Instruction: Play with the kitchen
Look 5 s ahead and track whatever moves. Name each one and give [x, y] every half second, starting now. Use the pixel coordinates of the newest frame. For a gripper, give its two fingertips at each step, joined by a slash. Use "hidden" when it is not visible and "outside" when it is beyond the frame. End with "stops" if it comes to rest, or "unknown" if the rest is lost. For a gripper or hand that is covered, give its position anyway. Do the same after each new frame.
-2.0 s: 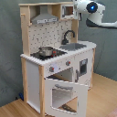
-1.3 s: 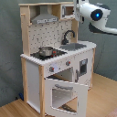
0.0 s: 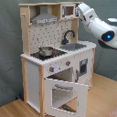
gripper: [79, 8]/[81, 18] [78, 16]/[82, 24] [74, 28]/[80, 33] [75, 39]/[81, 41] [78, 46]/[85, 46] [80, 53]/[87, 52] [80, 59]/[87, 57] [80, 64]/[86, 62] [80, 68]/[85, 68] [80, 72]/[84, 72] [78, 74]/[81, 75]

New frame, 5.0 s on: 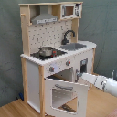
white toy oven door with window: [65, 100] [65, 100] [65, 100] [65, 100] [65, 100] [65, 100] [65, 100] [66, 99] [65, 96] [64, 93] [62, 91]
gripper: [78, 74]/[81, 75] [75, 75]/[78, 78] [73, 79]/[76, 83] [73, 84]/[75, 89] [73, 87]/[75, 93] [73, 89]/[75, 97] [74, 89]/[76, 98] [75, 87]/[78, 96] [77, 83]/[80, 92] [74, 80]/[77, 88] [71, 78]/[74, 85]

